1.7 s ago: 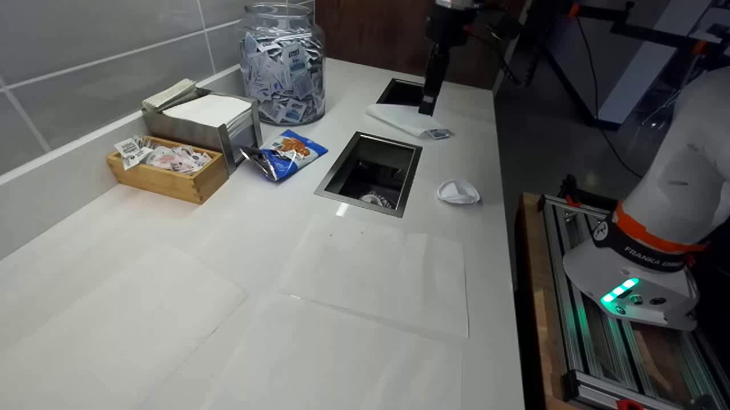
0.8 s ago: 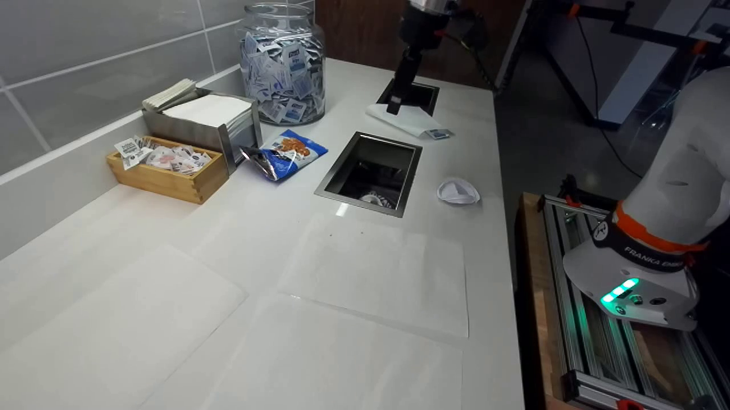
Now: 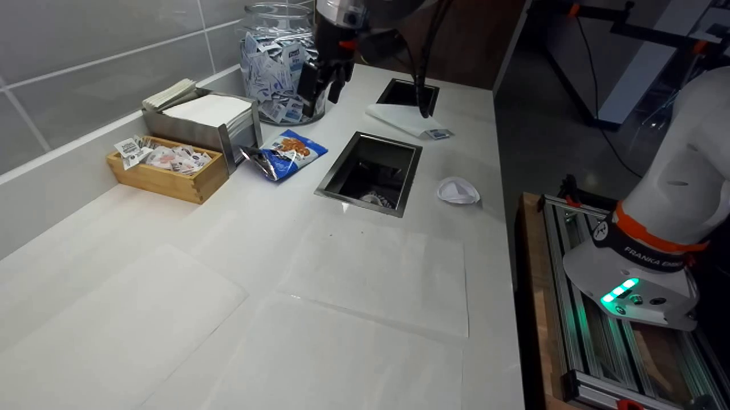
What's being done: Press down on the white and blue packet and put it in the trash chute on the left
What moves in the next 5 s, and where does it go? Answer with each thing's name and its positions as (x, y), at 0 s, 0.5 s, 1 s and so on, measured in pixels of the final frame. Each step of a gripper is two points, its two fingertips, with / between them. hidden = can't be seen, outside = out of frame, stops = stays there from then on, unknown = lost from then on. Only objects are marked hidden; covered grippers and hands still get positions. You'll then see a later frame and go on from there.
gripper: (332, 102)/(309, 115) (320, 122)/(296, 135) (310, 145)/(300, 151) (306, 155)/(305, 155) (299, 152)/(299, 152) (276, 123)/(275, 123) (281, 140)/(281, 140) (286, 152)/(286, 153) (287, 158)/(287, 158) (272, 136)/(272, 136) (280, 115)/(280, 115)

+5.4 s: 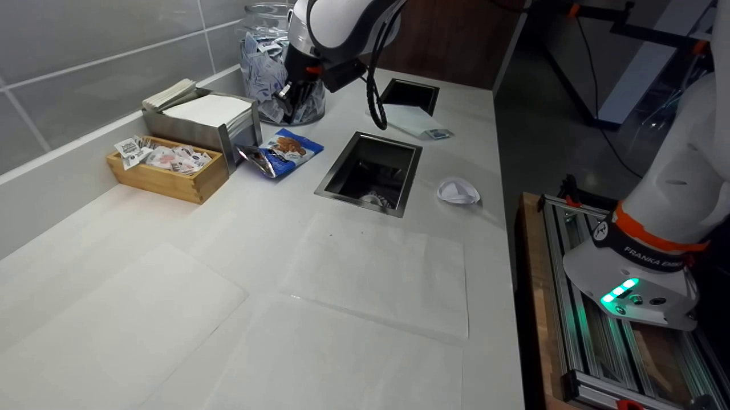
gripper: (288, 121)/(288, 121) (289, 138)/(289, 138) (289, 142)/(289, 142) (287, 130)/(279, 136) (305, 131)/(288, 147) (306, 132)/(292, 149) (297, 139)/(282, 156) (290, 149)/(277, 163) (283, 154)/(278, 159) stops

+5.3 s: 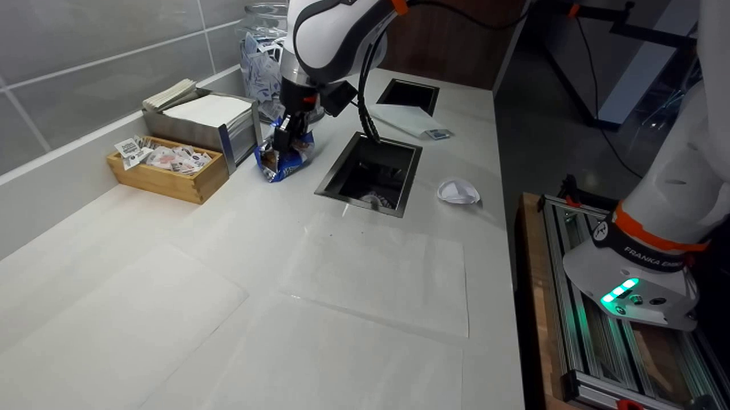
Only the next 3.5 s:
white and blue snack packet: (284, 151) (317, 144) (352, 138) (377, 131) (383, 148) (379, 197) stops
gripper: (288, 155)/(288, 155) (314, 145)/(314, 145) (354, 144)/(354, 144) (381, 136)/(381, 136) (386, 132)/(385, 134) (391, 127)/(383, 135) stops

